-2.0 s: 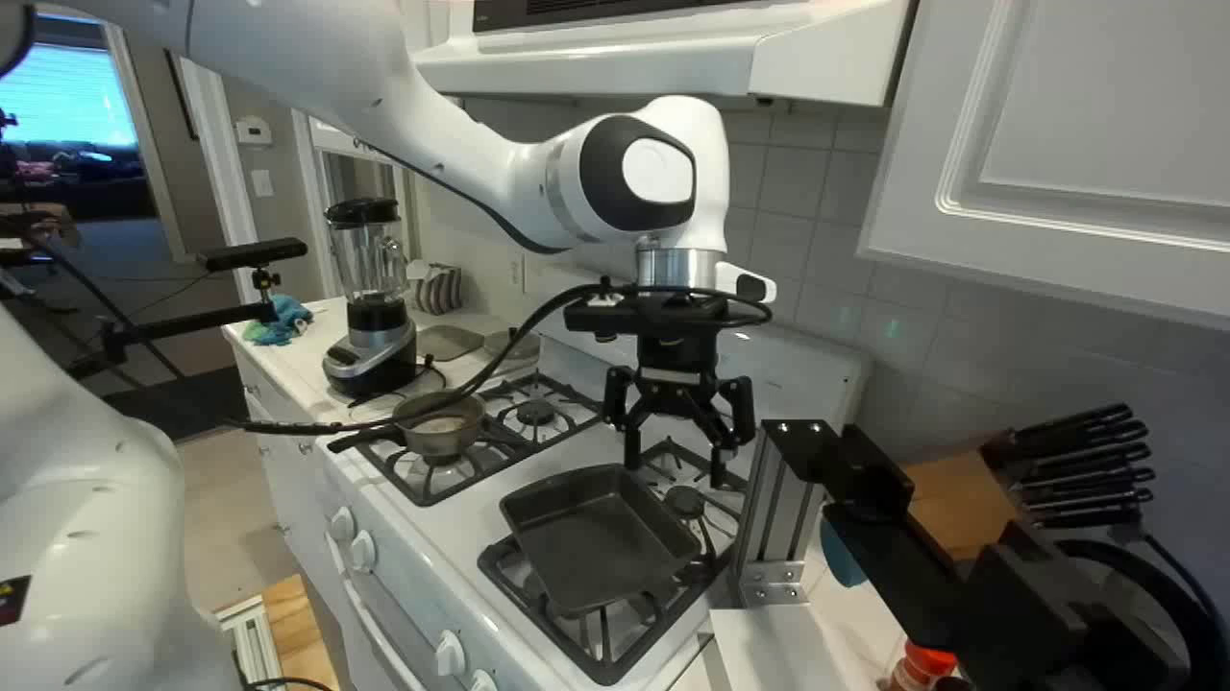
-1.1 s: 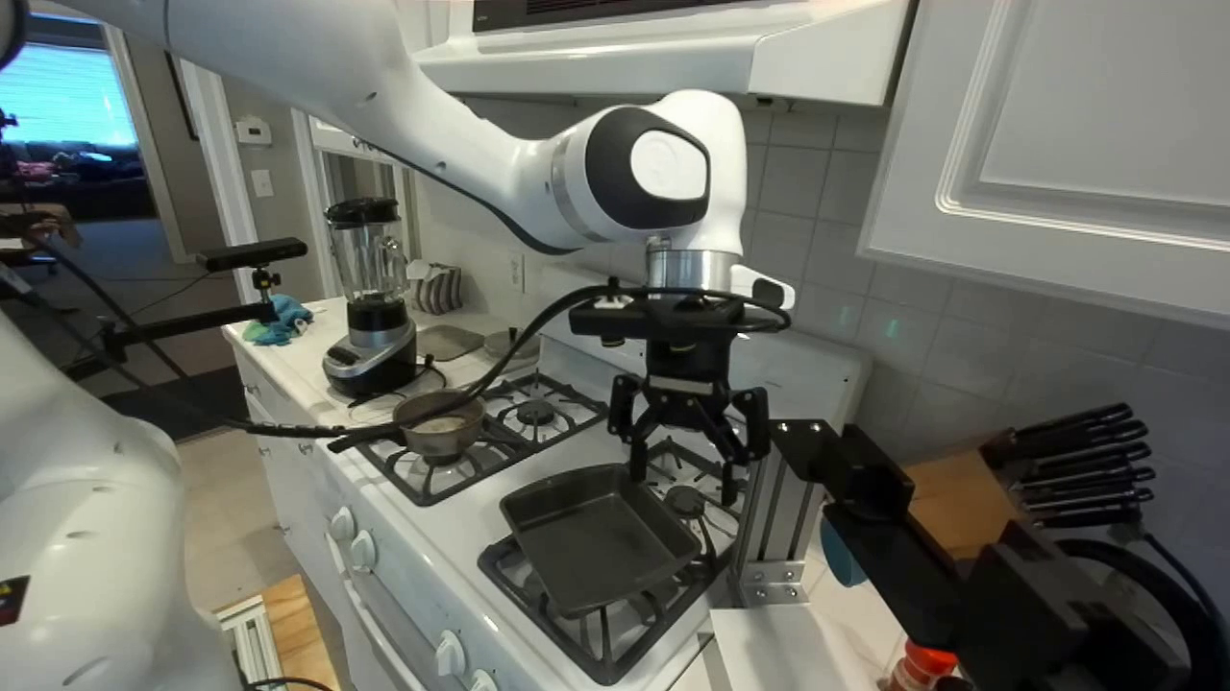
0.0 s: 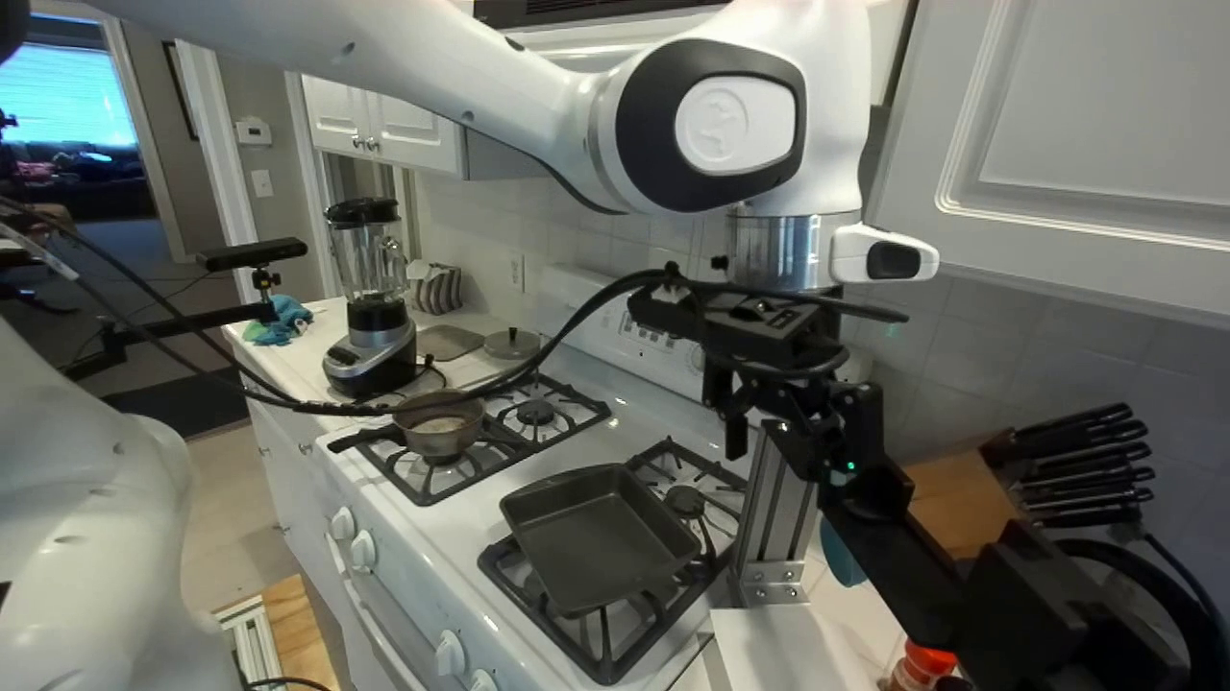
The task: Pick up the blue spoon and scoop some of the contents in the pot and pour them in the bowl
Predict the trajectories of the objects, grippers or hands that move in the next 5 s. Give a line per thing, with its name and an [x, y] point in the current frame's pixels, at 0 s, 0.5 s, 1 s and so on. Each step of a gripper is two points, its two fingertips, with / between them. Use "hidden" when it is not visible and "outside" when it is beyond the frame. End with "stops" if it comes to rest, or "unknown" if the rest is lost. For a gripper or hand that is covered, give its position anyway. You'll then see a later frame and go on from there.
gripper: [825, 506]/[740, 462] [846, 493]/[784, 442] [874, 483]/[821, 430] [870, 496]/[819, 442] [866, 497]/[816, 443] [859, 499]/[811, 444] [861, 504]/[814, 448] [874, 504]/[826, 449] [877, 508]/[833, 458] [874, 507]/[838, 465] [870, 500]/[844, 470]

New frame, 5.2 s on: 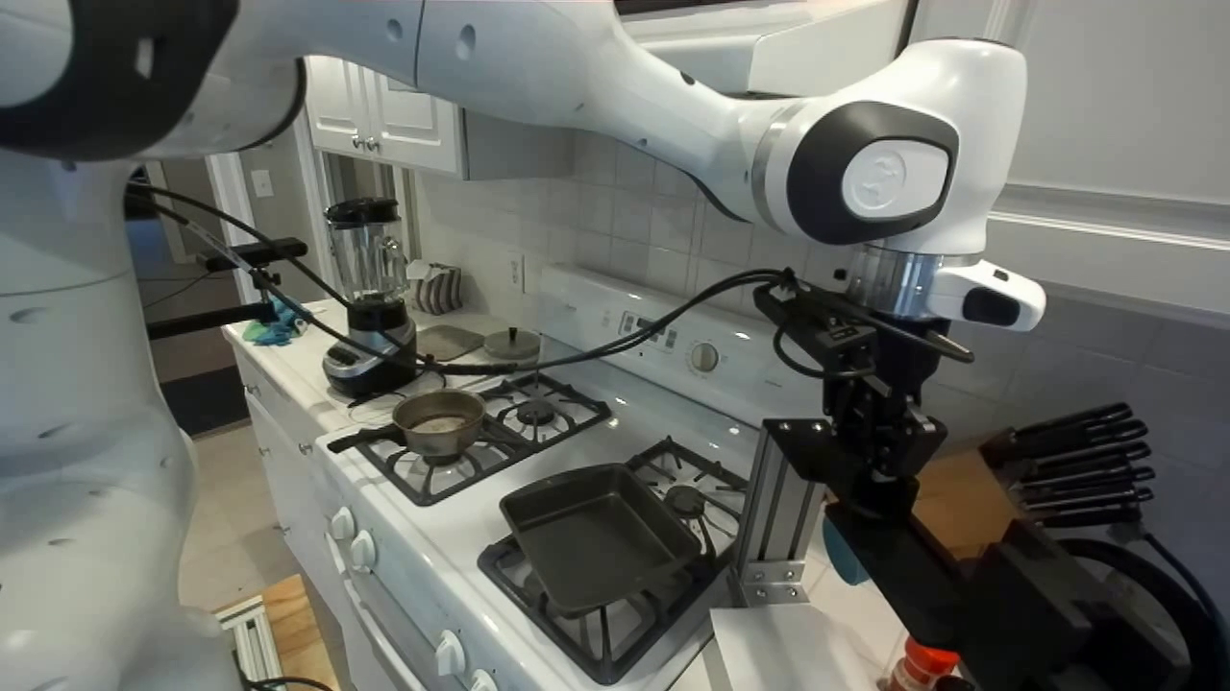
blue spoon with black grip block: [859, 522] [857, 522] [847, 518] [823, 521] [774, 528] [725, 536] [671, 523] [609, 498] [557, 469] [524, 434] [497, 411]
gripper: [869, 499]/[844, 470] [867, 498]/[842, 470] [859, 495]/[833, 467] [832, 501]/[807, 471] [800, 505]/[777, 474] [734, 525]/[713, 492] [678, 510]/[660, 478] [616, 482]/[602, 455] [557, 453]/[537, 433] [534, 411]/[508, 402] [511, 393]/[481, 390]

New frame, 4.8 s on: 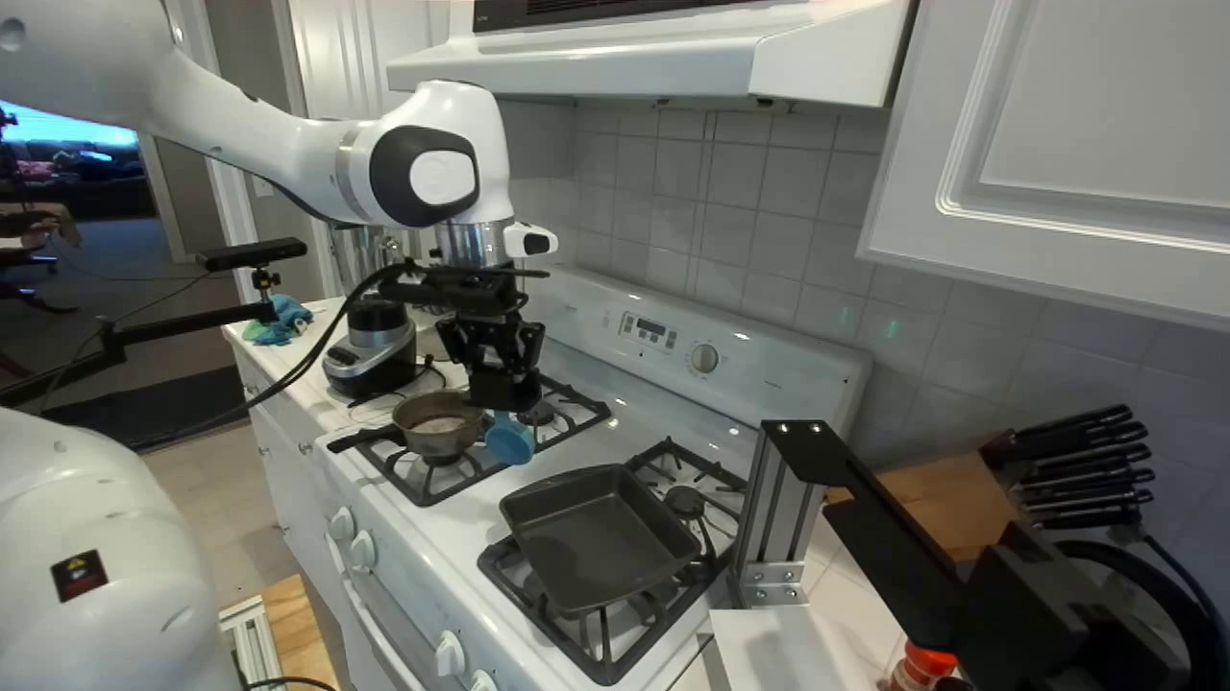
blue spoon with black grip block: [505, 415] [485, 406] [464, 397] [443, 376] [445, 359] [447, 366] [449, 376] [446, 385] [439, 391] stops
gripper: [516, 395]/[487, 391] [511, 394]/[481, 391] [480, 383]/[450, 380] [452, 358]/[425, 357] [454, 345]/[429, 340] [456, 351]/[432, 345] [459, 363]/[435, 358] [457, 376]/[432, 374] stops

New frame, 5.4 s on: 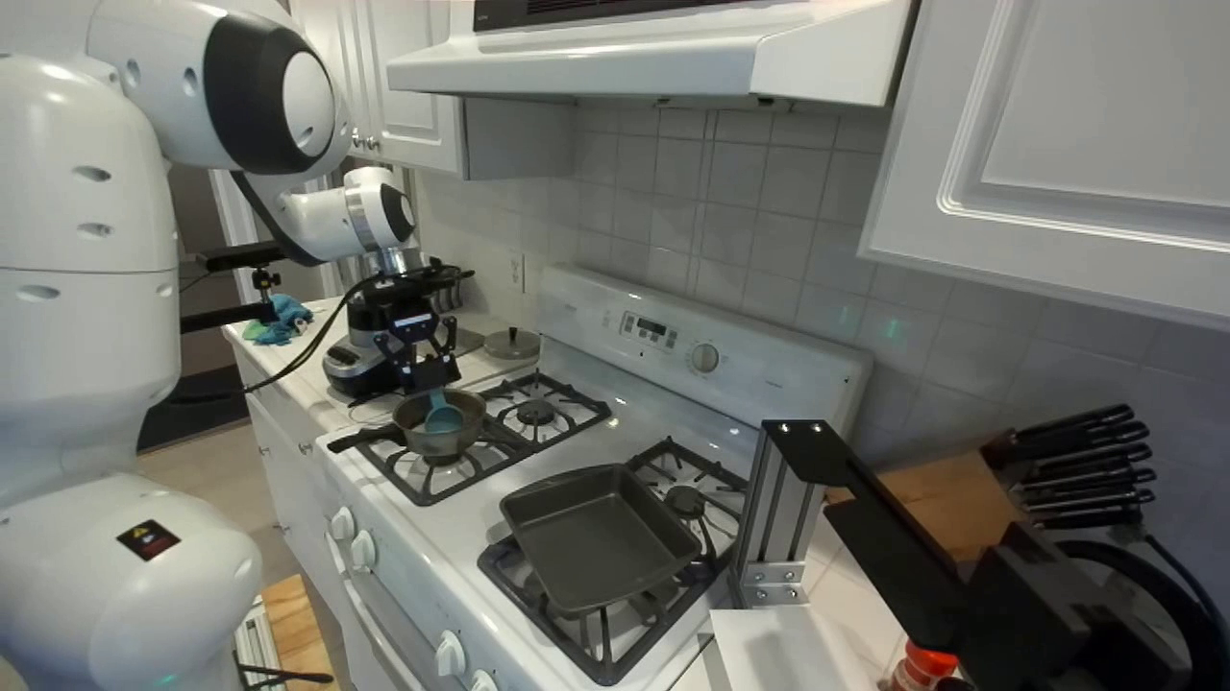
blue spoon with black grip block: [438, 397] [438, 396] [441, 394] [443, 392] [440, 389] [438, 381] [442, 368] [457, 355] [472, 360] [487, 364] [500, 376]
gripper: [446, 374]/[421, 382] [441, 374]/[418, 384] [442, 371]/[421, 384] [437, 366]/[418, 381] [429, 362]/[412, 379] [428, 359]/[416, 377] [421, 343]/[415, 362] [439, 331]/[433, 349] [454, 324]/[444, 342] [467, 342]/[451, 360] [484, 348]/[464, 366]

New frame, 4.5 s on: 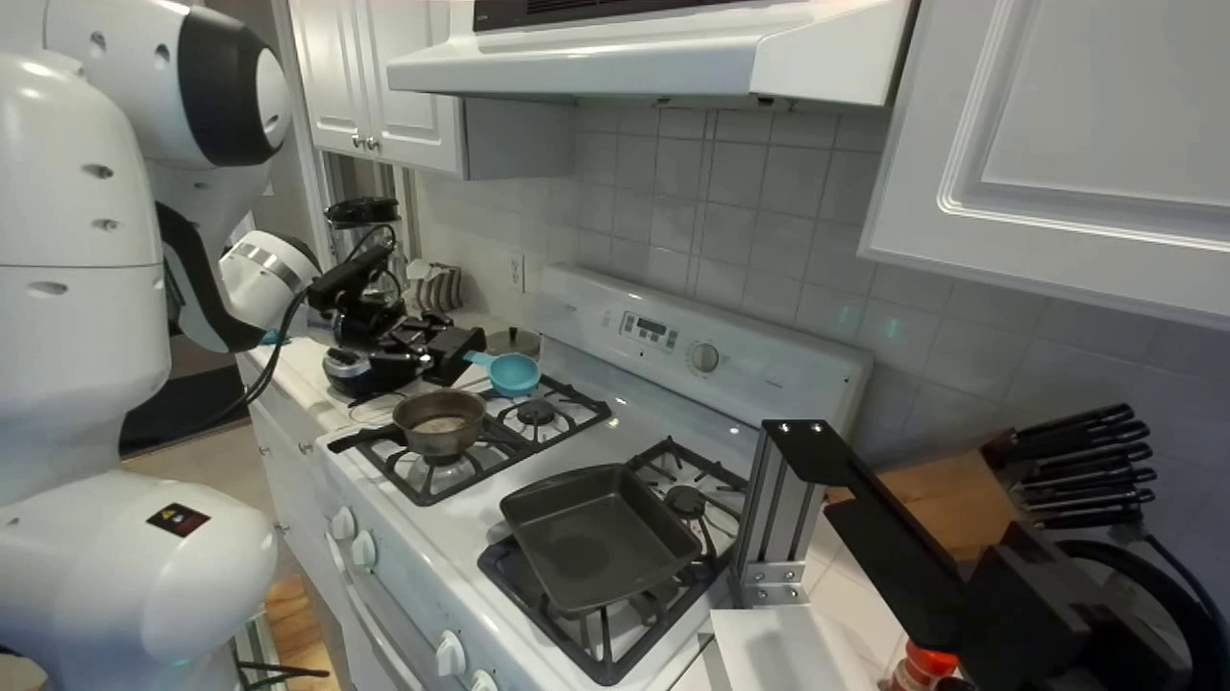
blue spoon with black grip block: [488, 365] [501, 377] [527, 397] [545, 421] [558, 431] [571, 443] [586, 451] [599, 462] [621, 432] [604, 447] [607, 453]
gripper: [469, 342]/[452, 360] [485, 349]/[465, 367] [516, 365]/[494, 384] [540, 382]/[515, 402] [550, 395]/[523, 414] [577, 404]/[546, 419] [589, 424]/[559, 433] [598, 441]/[571, 442] [613, 416]/[590, 411] [602, 429]/[579, 422] [605, 436]/[582, 429]

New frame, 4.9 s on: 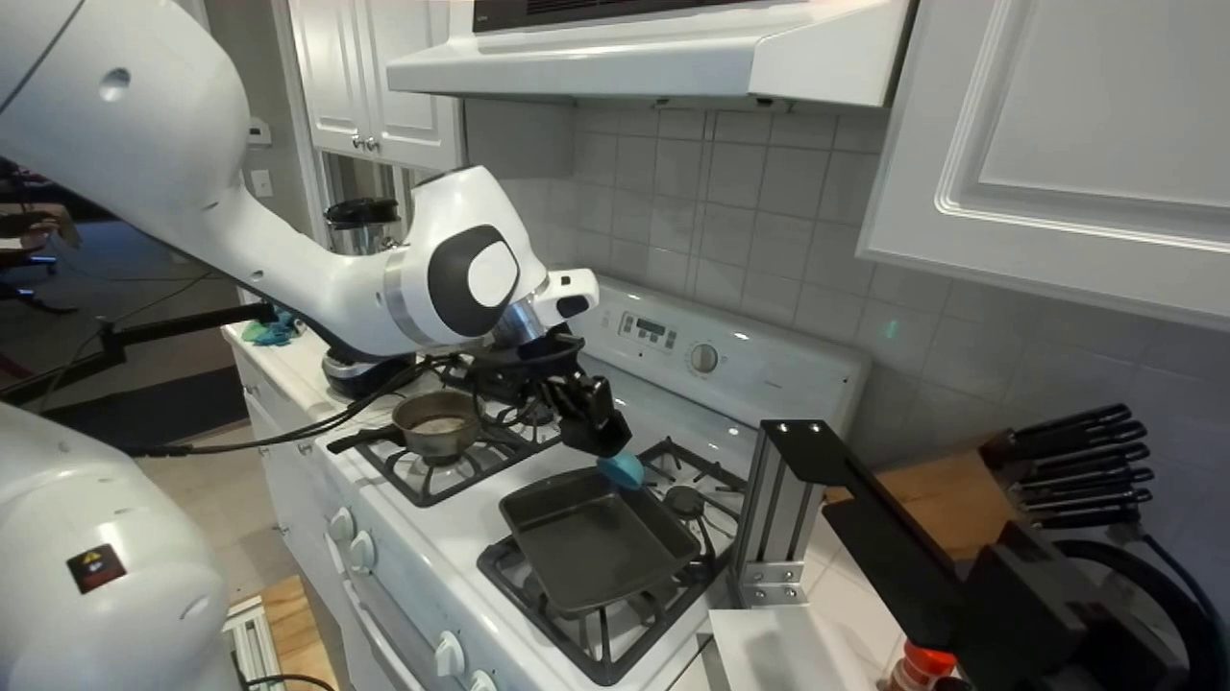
blue spoon with black grip block: [607, 451] [602, 464] [592, 474] [572, 469] [596, 449] [616, 467] [661, 489] [717, 503] [749, 512] [757, 521] [770, 522]
gripper: [604, 435]/[582, 428] [599, 449]/[576, 440] [591, 457]/[570, 445] [567, 449]/[549, 432] [588, 429]/[573, 407] [615, 444]/[602, 420] [665, 469]/[650, 443] [723, 481]/[706, 454] [760, 494]/[742, 466] [761, 498]/[743, 470] [783, 503]/[764, 474]

